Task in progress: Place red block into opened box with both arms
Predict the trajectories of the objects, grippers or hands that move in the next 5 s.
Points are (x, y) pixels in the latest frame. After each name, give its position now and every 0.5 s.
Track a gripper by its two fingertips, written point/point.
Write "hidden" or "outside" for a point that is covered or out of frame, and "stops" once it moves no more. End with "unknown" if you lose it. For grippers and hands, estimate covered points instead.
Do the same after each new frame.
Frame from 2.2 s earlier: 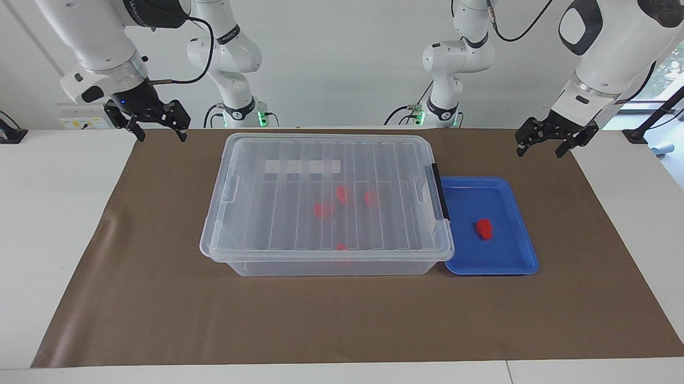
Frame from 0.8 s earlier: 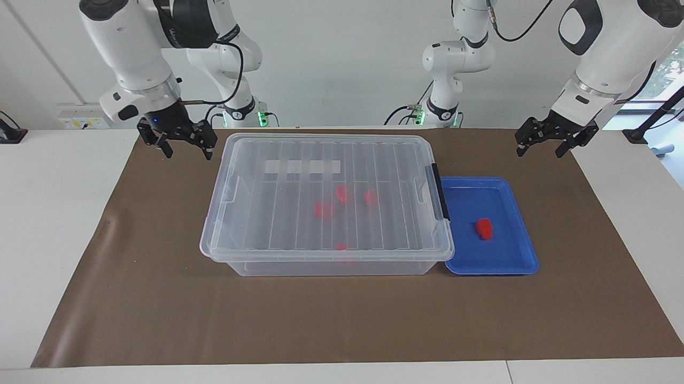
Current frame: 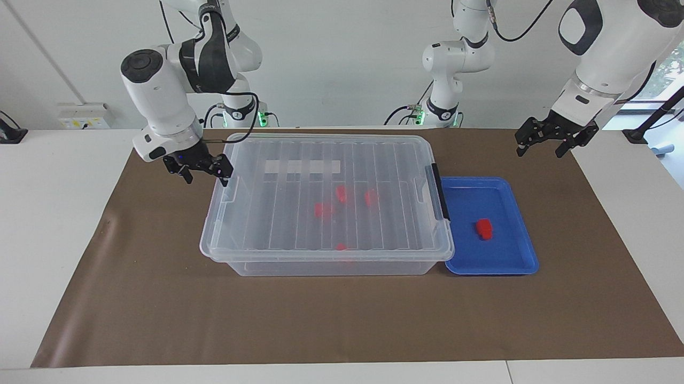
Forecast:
clear plastic lid: (327, 195) (327, 195) (322, 194) (312, 194) (299, 194) (283, 194) (273, 194) (264, 194) (255, 193) stops
red block: (484, 228) (484, 228) (484, 228) (484, 228) (484, 228) (484, 228) (484, 228) (485, 229) (491, 228) (496, 210) (466, 192)
robot's left gripper: (523, 153)/(560, 154) (523, 153)/(559, 153) (523, 153)/(559, 154) (517, 176)/(552, 176) (500, 210)/(531, 211) (483, 225)/(512, 226) (472, 226)/(500, 226) (473, 230)/(498, 229) (483, 231)/(493, 231) (500, 206)/(512, 206) (448, 189)/(461, 190)
robot's right gripper: (191, 181)/(224, 184) (194, 186)/(226, 189) (186, 186)/(218, 190) (175, 188)/(207, 191) (165, 188)/(197, 190) (148, 188)/(180, 189) (137, 187)/(170, 188) (129, 187)/(163, 187) (118, 186)/(152, 186) (115, 185)/(150, 185) (102, 147)/(142, 144)

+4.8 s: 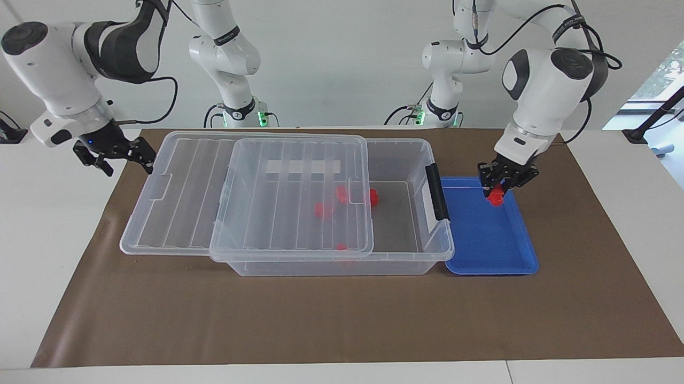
red block: (496, 195) (436, 188) (406, 200) (398, 216) (389, 225) stops
robot's left gripper: (487, 194)/(500, 194) (420, 186)/(432, 186) (398, 201)/(409, 201) (393, 216)/(403, 216) (384, 225)/(394, 226) (379, 226)/(398, 226) (384, 201)/(414, 202) (399, 177)/(432, 176) (453, 177)/(487, 175) (484, 166)/(519, 165) (504, 161)/(539, 161)
robot's right gripper: (111, 172)/(148, 170) (102, 133)/(143, 130) (118, 136)/(159, 134) (119, 137)/(159, 134) (119, 137)/(159, 134) (119, 137)/(160, 134) (119, 137)/(160, 134) (118, 153)/(145, 150) (121, 167)/(121, 167) (130, 184)/(130, 184) (142, 187)/(143, 187)

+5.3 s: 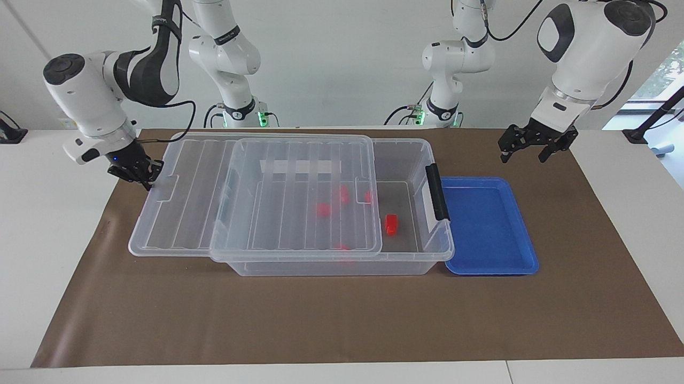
clear plastic lid: (262, 194) (277, 194) (295, 194) (304, 194) (313, 194) (321, 194) (324, 194) stops
robot's right gripper: (150, 188)/(151, 188) (165, 190)/(165, 190) (183, 191)/(183, 191) (192, 191)/(192, 191) (198, 191)/(198, 191) (210, 190)/(210, 190) (210, 190)/(210, 190) (213, 189)/(213, 189) (213, 189)/(214, 189) (200, 169)/(200, 169) (170, 142)/(194, 143)

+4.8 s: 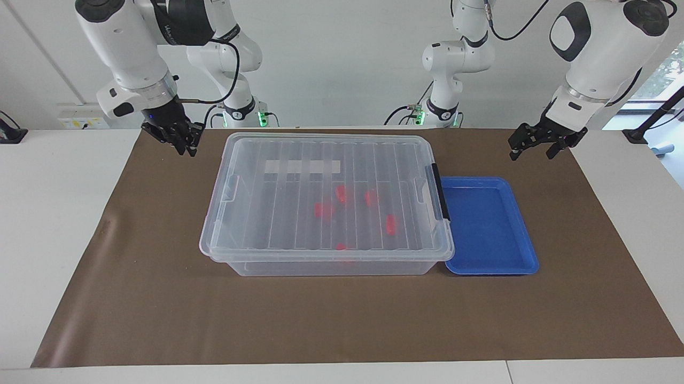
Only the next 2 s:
robot's right gripper: (184, 152)/(193, 153) (152, 139)/(188, 141) (145, 133)/(183, 136) (143, 138)/(180, 141) (133, 134)/(169, 137)

